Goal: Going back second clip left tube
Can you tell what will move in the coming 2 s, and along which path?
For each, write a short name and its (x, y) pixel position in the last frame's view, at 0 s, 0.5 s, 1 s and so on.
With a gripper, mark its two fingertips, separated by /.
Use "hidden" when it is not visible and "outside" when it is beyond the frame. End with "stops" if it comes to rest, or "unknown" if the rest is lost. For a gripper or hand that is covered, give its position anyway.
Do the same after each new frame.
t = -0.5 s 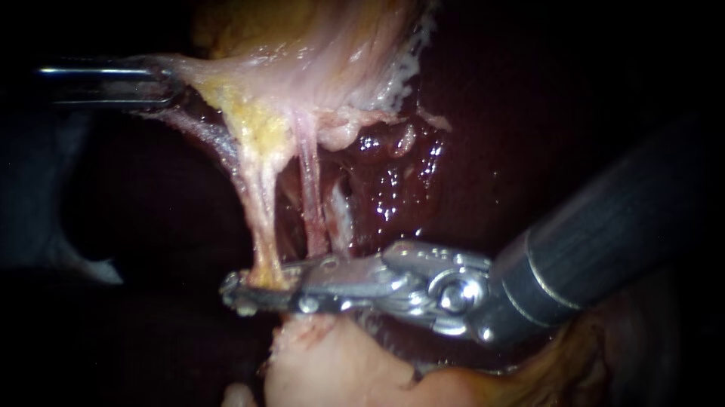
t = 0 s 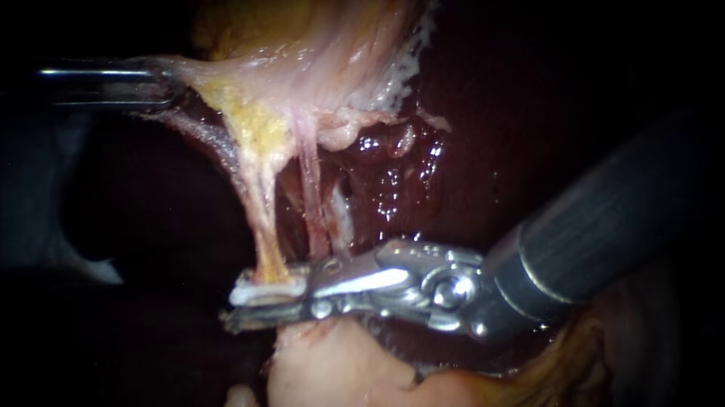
white surgical clip: (267, 289) (270, 274) (268, 274) (276, 274) (285, 276)
gallbladder with two tubes: (297, 96) (297, 96) (297, 96) (306, 101) (318, 106)
left gripper: (185, 78)/(180, 101) (185, 78)/(180, 101) (185, 79)/(180, 102) (199, 87)/(193, 108) (219, 96)/(212, 116)
right gripper: (242, 277)/(224, 321) (283, 241)/(263, 303) (392, 217)/(389, 292) (446, 192)/(441, 266) (451, 188)/(446, 263)

